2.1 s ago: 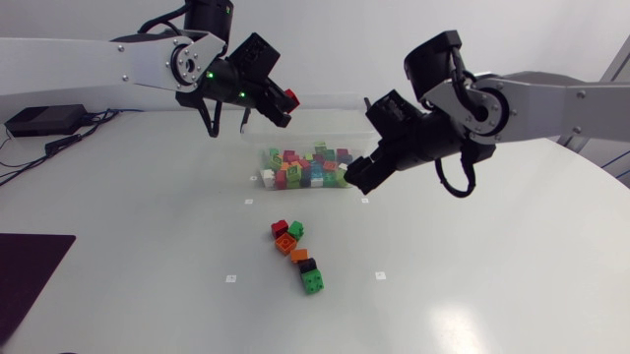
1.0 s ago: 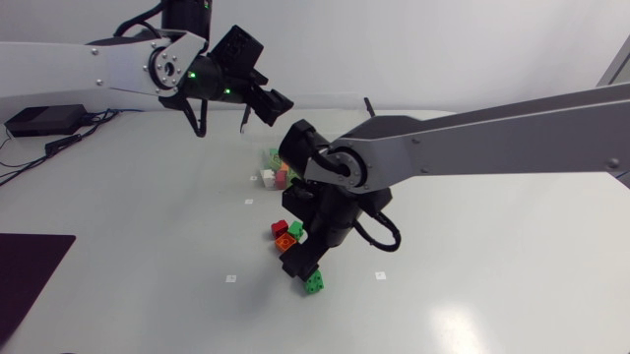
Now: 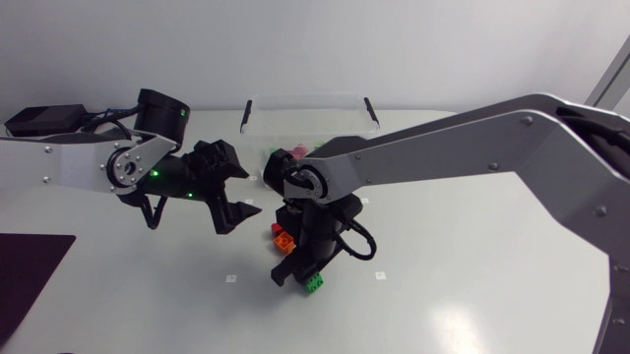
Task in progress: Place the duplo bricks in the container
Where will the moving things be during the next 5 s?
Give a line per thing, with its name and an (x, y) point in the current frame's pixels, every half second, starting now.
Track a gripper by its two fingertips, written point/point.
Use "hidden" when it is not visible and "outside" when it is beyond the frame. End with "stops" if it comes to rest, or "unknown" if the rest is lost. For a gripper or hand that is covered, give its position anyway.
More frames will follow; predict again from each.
green duplo brick: (313, 282) (340, 244) (363, 213) (364, 206) (366, 206) (369, 171) (368, 150) (350, 120) (334, 120) (334, 168) hidden
black duplo brick: (305, 270) (332, 234) (357, 203) (359, 196) (361, 196) (364, 160) (363, 140) (347, 110) (332, 112) (336, 161) (339, 164)
orange duplo brick: (285, 242) (285, 242) (285, 241) (277, 236) (276, 235) (276, 235) (276, 235) (272, 232) (258, 217) (259, 169) (273, 118)
robot's left gripper: (249, 180)/(261, 218) (271, 206)/(281, 242) (274, 205)/(285, 239) (265, 202)/(277, 234) (261, 195)/(275, 228) (264, 223)/(278, 256) (268, 228)/(280, 256) (268, 237)/(273, 248) (254, 227)/(259, 240) (252, 159)/(259, 170) (264, 113)/(272, 121)
robot's right gripper: (305, 287)/(317, 277) (333, 248)/(345, 241) (356, 218)/(369, 211) (357, 210)/(370, 203) (359, 209)/(371, 203) (362, 174)/(375, 169) (362, 147)/(375, 143) (344, 118)/(356, 116) (326, 113)/(337, 111) (320, 115)/(348, 111) (328, 124)/(362, 114)

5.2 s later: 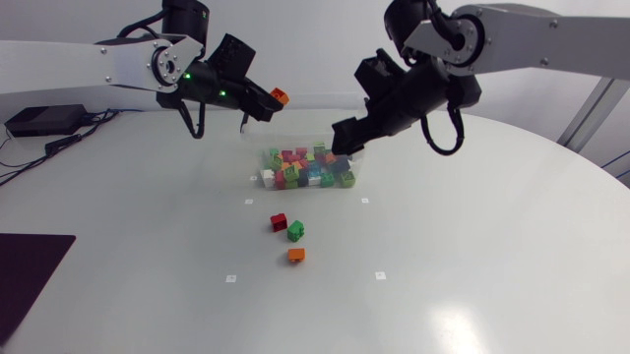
orange duplo brick: (279, 97) (295, 139) hidden hidden hidden hidden hidden hidden (301, 149) stops
orange duplo brick: (296, 255) (296, 255) (296, 255) (296, 255) (296, 255) (303, 251) (307, 250) (321, 223) (337, 179) (349, 121) (338, 115)
robot's left gripper: (274, 104)/(283, 111) (301, 102)/(311, 110) (278, 108)/(301, 127) (230, 115)/(256, 140) (211, 148)/(236, 176) (205, 154)/(230, 184) (201, 162)/(226, 193) (204, 179)/(227, 213) (249, 218)/(263, 252) (265, 202)/(279, 232) (276, 207)/(286, 237)
robot's right gripper: (331, 155)/(364, 142) (327, 208)/(358, 188) (313, 249)/(340, 222) (279, 258)/(315, 239) (280, 261)/(317, 249) (295, 258)/(320, 252) (298, 253)/(317, 248) (312, 258)/(325, 254) (334, 181)/(349, 179) (343, 127)/(357, 127) (331, 95)/(345, 96)

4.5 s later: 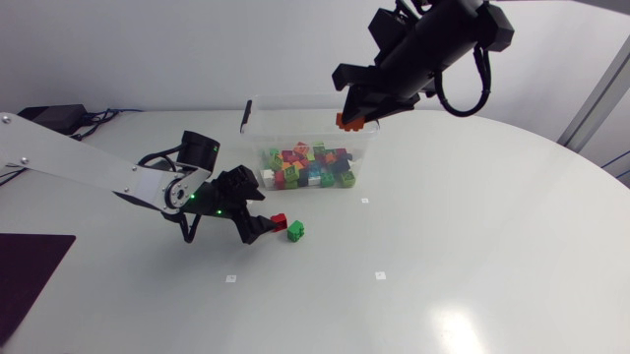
red duplo brick: (279, 222) (279, 222) (275, 223) (264, 206) (261, 177) (273, 168) (284, 160) (290, 158) (292, 159) hidden hidden
orange duplo brick: (349, 121) (338, 115) (333, 136) (335, 171) (337, 172) hidden hidden hidden hidden hidden hidden
robot's left gripper: (265, 202)/(279, 232) (276, 207)/(286, 237) (280, 222)/(284, 232) (262, 208)/(265, 216) (259, 136)/(264, 144) (278, 101)/(285, 107) (270, 94)/(292, 112) (225, 98)/(253, 121) (186, 139)/(217, 164) (144, 164)/(181, 188) (121, 173)/(165, 194)
robot's right gripper: (343, 127)/(357, 127) (331, 95)/(345, 96) (322, 117)/(338, 117) (317, 109)/(354, 106) (309, 168)/(346, 153) (300, 225)/(332, 202) (295, 248)/(322, 222) (291, 247)/(314, 222) (288, 243)/(306, 222) (295, 245)/(303, 235) (302, 208)/(312, 198)

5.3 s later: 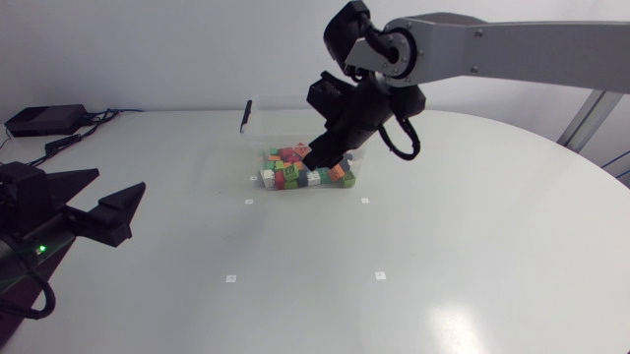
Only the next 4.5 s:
robot's left gripper: (103, 175)/(151, 190) (75, 180)/(131, 193) (60, 189)/(117, 198) (51, 198)/(108, 199) (59, 207)/(115, 207) (70, 205)/(125, 208) (84, 210)/(137, 216) (84, 213)/(137, 219) (80, 215)/(135, 220) (80, 218)/(135, 221)
robot's right gripper: (317, 170)/(328, 161) (328, 100)/(341, 93) (320, 107)/(332, 100) (318, 109)/(332, 102) (329, 101)/(363, 86) (389, 95)/(437, 79) (456, 112)/(515, 98) (512, 140)/(585, 126) (509, 187)/(576, 180) (491, 220)/(546, 219)

